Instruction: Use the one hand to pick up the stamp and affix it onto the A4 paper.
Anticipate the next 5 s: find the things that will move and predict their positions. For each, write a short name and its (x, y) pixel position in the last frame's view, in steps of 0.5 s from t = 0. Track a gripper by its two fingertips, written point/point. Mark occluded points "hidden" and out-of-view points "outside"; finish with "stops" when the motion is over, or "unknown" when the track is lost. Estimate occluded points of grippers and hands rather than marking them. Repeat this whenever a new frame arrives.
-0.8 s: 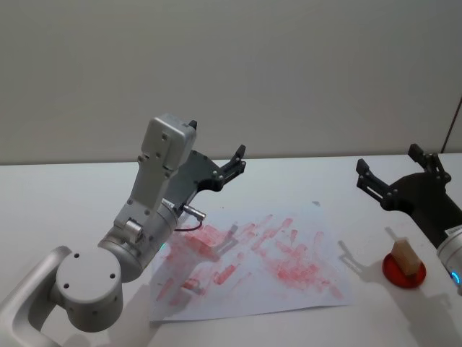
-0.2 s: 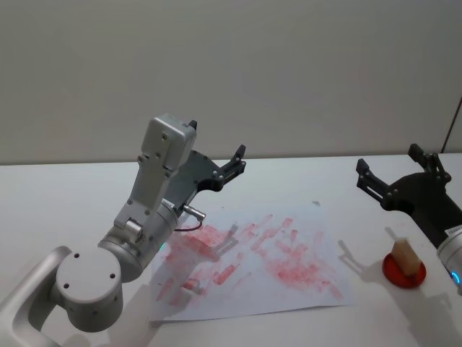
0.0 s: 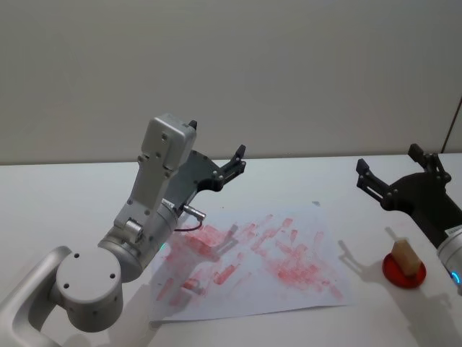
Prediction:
wooden block stamp: (406, 257) (406, 257) (406, 257) (406, 257) (406, 257) (406, 257) (403, 258) (395, 248) (367, 226) (320, 215) (287, 239)
robot's right gripper: (360, 166)/(409, 151) (368, 174)/(417, 160) (406, 224)/(457, 212) (405, 249)/(454, 236) (387, 263)/(432, 249) (384, 263)/(419, 252) (392, 260)/(407, 256) (393, 253)/(403, 249) (364, 226)/(374, 221) (316, 219)/(324, 213) (282, 241)/(290, 235)

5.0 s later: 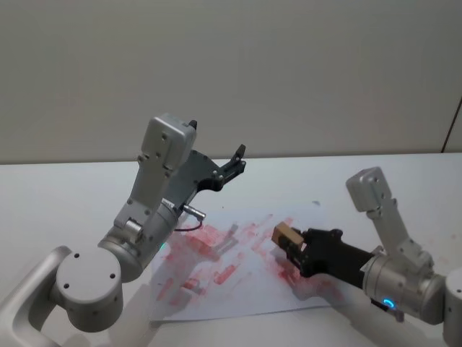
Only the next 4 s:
wooden block stamp: (287, 239) (283, 251) (282, 245) (303, 217) (345, 214) (391, 233) (414, 247) (405, 254) (402, 264)
robot's right gripper: (282, 241)/(290, 235) (277, 260)/(284, 254) (276, 256)/(282, 250) (293, 217)/(301, 211) (348, 206)/(357, 201) (405, 236)/(415, 232) (409, 248)/(419, 245) (398, 256)/(408, 252) (384, 263)/(413, 250)

